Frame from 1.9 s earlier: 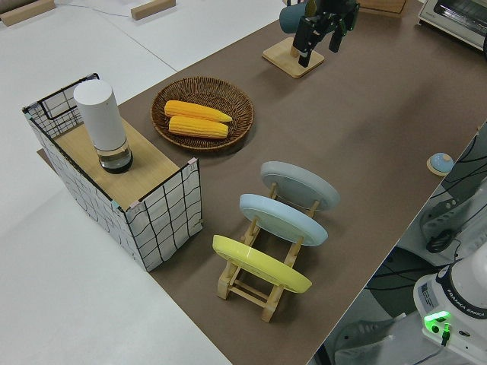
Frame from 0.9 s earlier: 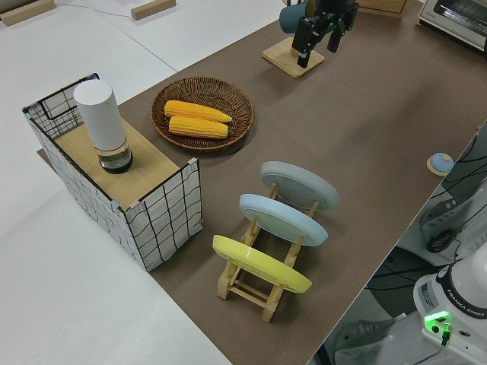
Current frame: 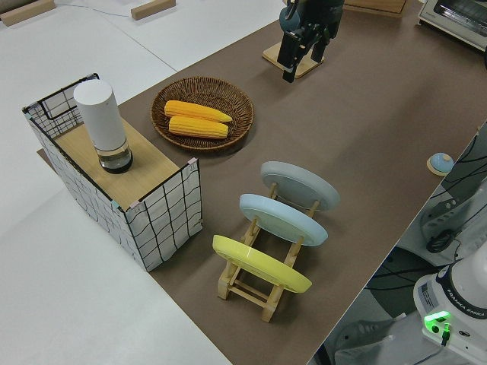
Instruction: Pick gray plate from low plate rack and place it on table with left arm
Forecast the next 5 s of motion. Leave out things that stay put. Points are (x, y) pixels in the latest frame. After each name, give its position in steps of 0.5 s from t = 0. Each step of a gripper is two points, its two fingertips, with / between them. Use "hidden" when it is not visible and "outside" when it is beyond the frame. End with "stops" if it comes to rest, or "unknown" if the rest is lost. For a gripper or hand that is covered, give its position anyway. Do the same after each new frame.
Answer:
gray plate: (300, 186) (300, 186) (300, 186) (300, 186) (300, 186) (300, 186) (300, 186) (301, 184) (302, 183) (304, 174) (311, 149)
robot's left gripper: (313, 61)/(288, 80) (303, 75)/(278, 96) (309, 95)/(285, 116) (319, 124)/(296, 145) (313, 146)/(291, 168) (311, 161)/(290, 183) (311, 167)/(290, 189) (305, 176)/(295, 187) (299, 182)/(298, 184) (300, 179)/(298, 181) (302, 156)/(299, 158)

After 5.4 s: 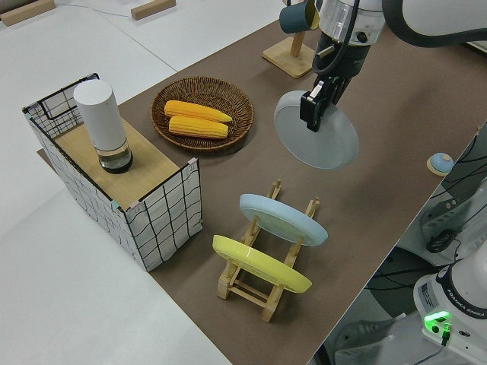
gray plate: (316, 130) (324, 111) (337, 107) (352, 103) (363, 104) (367, 116) (366, 124) (364, 134) (362, 141) (360, 145) (356, 151)
robot's left gripper: (312, 129)/(310, 131) (320, 110)/(318, 112) (333, 102)/(331, 104) (350, 95)/(348, 97) (358, 105)/(357, 108) (360, 120)/(358, 123) (362, 128)/(360, 130) (359, 138)/(358, 141) (357, 148)/(356, 151) (356, 149)/(354, 152) (362, 139)/(346, 161)

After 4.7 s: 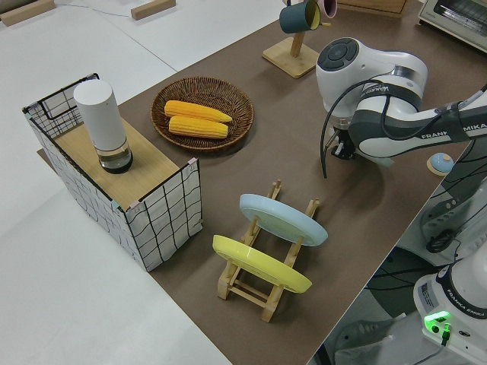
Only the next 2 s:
gray plate: (359, 147) (355, 152) (349, 156) (343, 160) (342, 160)
robot's left gripper: (358, 147)/(352, 155) (362, 135)/(343, 161) (352, 121)/(331, 146) (345, 98)/(320, 120) (346, 72)/(319, 89)

